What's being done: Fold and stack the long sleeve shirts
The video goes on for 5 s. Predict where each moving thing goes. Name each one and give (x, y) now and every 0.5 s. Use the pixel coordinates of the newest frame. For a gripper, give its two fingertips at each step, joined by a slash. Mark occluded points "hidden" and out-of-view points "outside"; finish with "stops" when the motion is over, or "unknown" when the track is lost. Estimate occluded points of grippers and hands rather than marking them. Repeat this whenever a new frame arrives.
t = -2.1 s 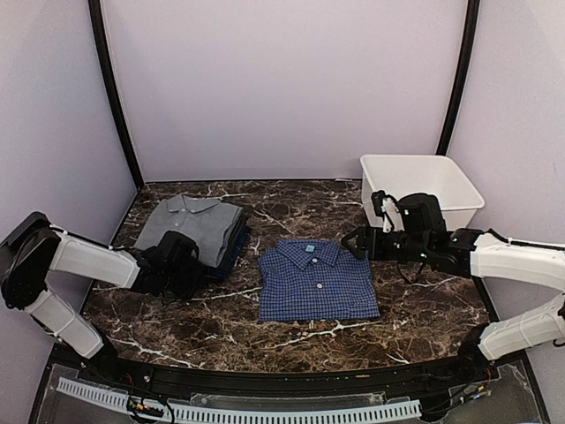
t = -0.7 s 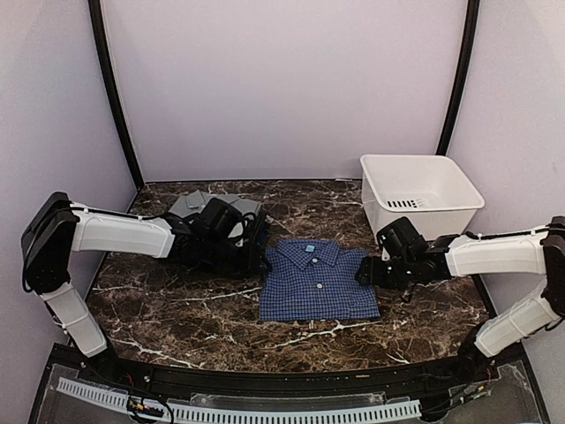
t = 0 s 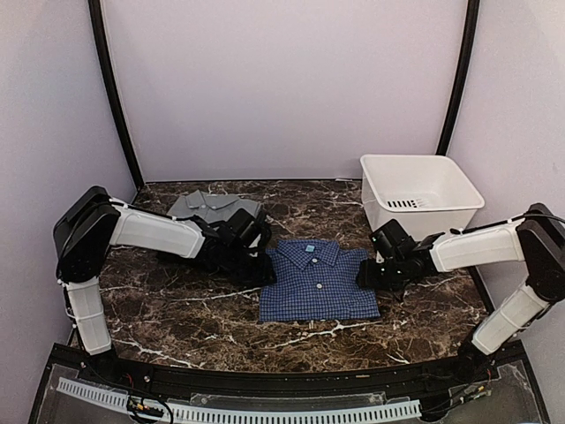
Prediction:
blue checked shirt: (317, 282) (319, 283) (324, 275) (312, 245) (250, 212) (201, 199) (210, 223) stops
robot's left gripper: (261, 282)/(276, 281) (277, 284)/(279, 284) (287, 273)/(289, 272) (285, 240)/(286, 240) (226, 196)/(228, 196) (182, 175)/(183, 175) (174, 216)/(184, 214) (151, 207)/(173, 203) (163, 194)/(183, 190) (186, 209)/(204, 205) (190, 215)/(207, 211)
robot's right gripper: (357, 279)/(377, 282) (357, 281)/(360, 281) (360, 268)/(360, 268) (345, 238)/(345, 238) (281, 203)/(281, 203) (225, 201)/(225, 201) (253, 239)/(261, 242) (258, 224)/(269, 227) (257, 218)/(272, 222) (250, 225)/(268, 230) (252, 208)/(252, 208)

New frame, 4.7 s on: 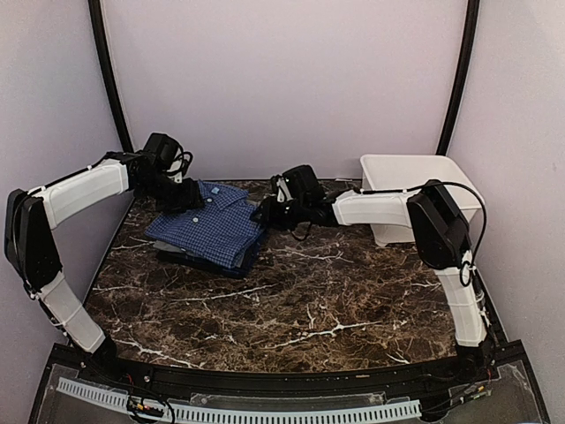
blue checked shirt: (210, 224) (210, 222) (210, 221) (210, 223) (210, 223) (202, 223) (149, 224) (141, 224) stops
stack of folded grey and navy shirts: (213, 233) (213, 233) (213, 233) (213, 233) (213, 233) (204, 234) (153, 236) (144, 236) stops
robot's left gripper: (187, 210)/(205, 206) (196, 222)/(210, 218) (202, 221)/(217, 216) (245, 203)/(266, 199) (282, 227)/(304, 226) (261, 235)/(281, 234) (204, 236)/(224, 233) (198, 230)/(218, 227) (220, 195)/(248, 193) (210, 175)/(238, 173) (194, 187)/(223, 186)
robot's right gripper: (252, 218)/(260, 221) (252, 199)/(252, 199) (254, 208)/(268, 210) (278, 180)/(308, 185) (320, 182)/(353, 187) (330, 199)/(363, 203) (331, 206)/(363, 210) (334, 207)/(367, 210) (350, 197)/(384, 200) (362, 188)/(396, 190) (373, 196)/(407, 197)

